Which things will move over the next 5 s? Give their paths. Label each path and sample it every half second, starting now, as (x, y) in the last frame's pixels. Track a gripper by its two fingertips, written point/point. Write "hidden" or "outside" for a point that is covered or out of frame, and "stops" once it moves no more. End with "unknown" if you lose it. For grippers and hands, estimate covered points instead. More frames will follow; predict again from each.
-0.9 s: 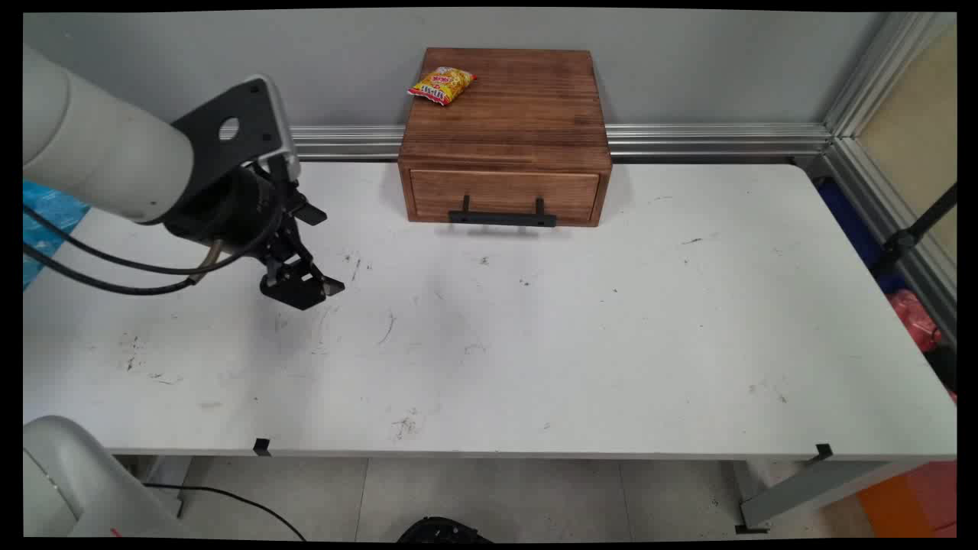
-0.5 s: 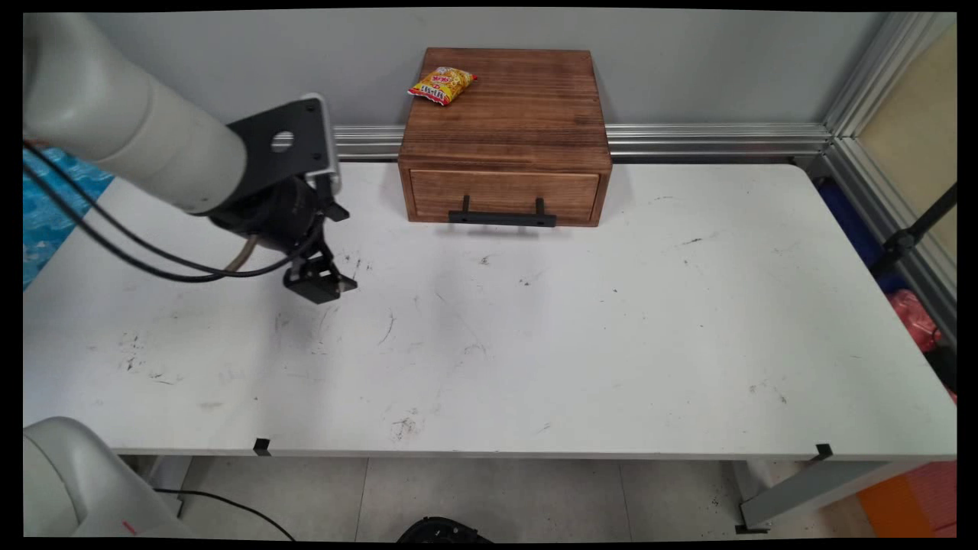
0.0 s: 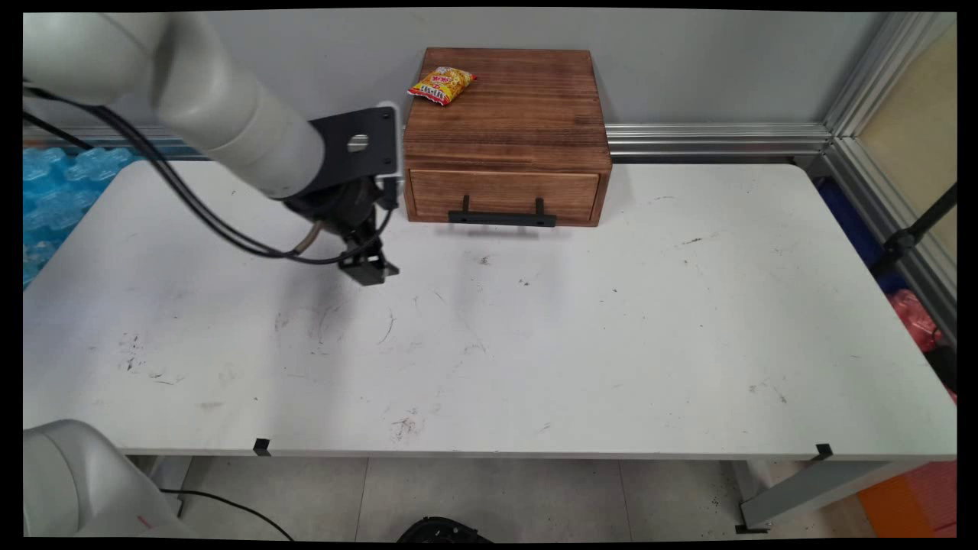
black two-finger gripper: (396, 203)/(397, 270) (430, 180)/(433, 243) (452, 178)/(457, 239) (470, 178)/(476, 237) (482, 183)/(488, 239) (490, 192)/(495, 247) (494, 199)/(498, 253) (493, 204)/(496, 257) (490, 208)/(493, 260) (487, 210)/(488, 262) (487, 218)/(488, 271)

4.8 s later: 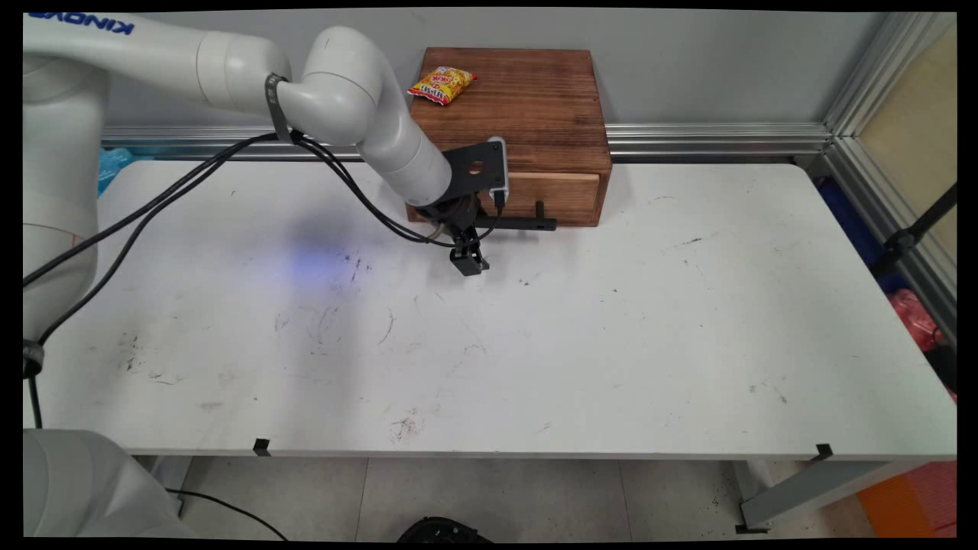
wooden drawer with black handle: (504, 159) (504, 165) (504, 172) (504, 180) (504, 193) (505, 208) (506, 223) (506, 237) (506, 252) (506, 263) (507, 269)
black two-finger gripper: (486, 214)/(487, 266) (488, 225)/(489, 278) (489, 236)/(491, 290) (490, 248)/(492, 304) (488, 266)/(490, 325) (488, 286)/(490, 348) (489, 308)/(490, 372) (488, 329)/(489, 397) (488, 350)/(490, 422) (489, 367)/(491, 441) (490, 375)/(491, 452)

